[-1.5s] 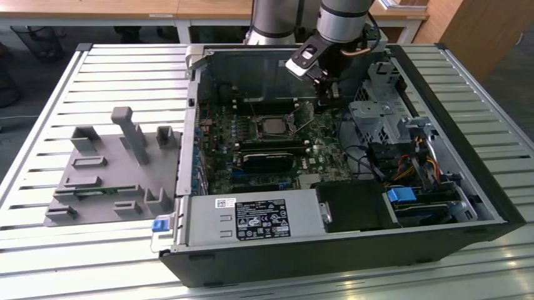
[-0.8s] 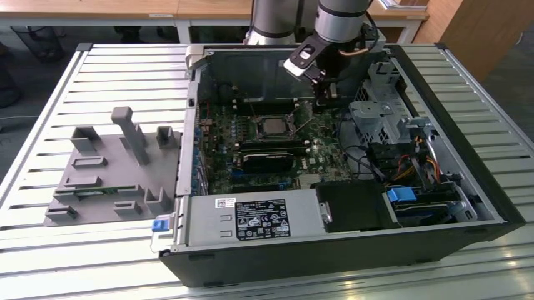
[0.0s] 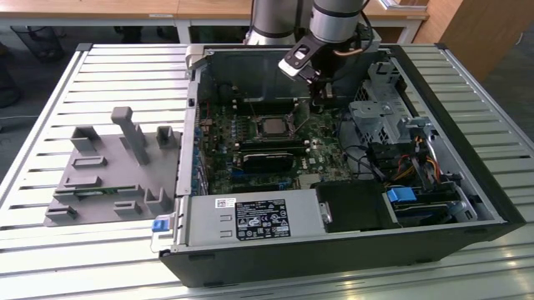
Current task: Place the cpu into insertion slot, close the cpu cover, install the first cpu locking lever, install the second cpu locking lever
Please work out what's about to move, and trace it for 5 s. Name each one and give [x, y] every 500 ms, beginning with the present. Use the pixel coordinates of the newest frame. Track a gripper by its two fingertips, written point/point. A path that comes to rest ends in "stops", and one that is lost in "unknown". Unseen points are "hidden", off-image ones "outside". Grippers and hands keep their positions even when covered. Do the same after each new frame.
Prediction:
metal cpu locking lever: [301, 124] [298, 123] [296, 122] [293, 121] [290, 121] [288, 122] [286, 123] [284, 124] [282, 126] [279, 128] [278, 129]
gripper: [313, 113]/[313, 112] [309, 113]/[309, 113] [304, 113]/[304, 113] [301, 114]/[301, 113] [298, 114]/[298, 113] [296, 114]/[296, 114] [292, 115]/[292, 115] [287, 116]/[287, 116] [283, 117]/[282, 117] [279, 118]/[279, 117] [277, 118]/[277, 118]

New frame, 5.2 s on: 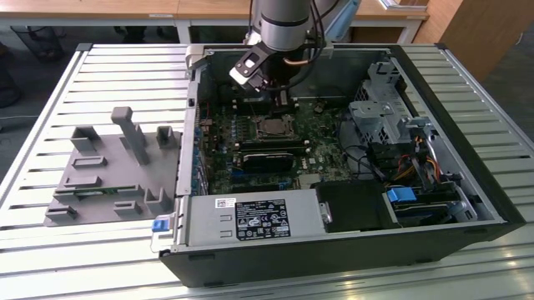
gripper: [276, 119]/[276, 119] [276, 120]/[276, 120] [275, 121]/[275, 121] [273, 122]/[273, 122] [271, 123]/[271, 122] [270, 124]/[270, 124] stops

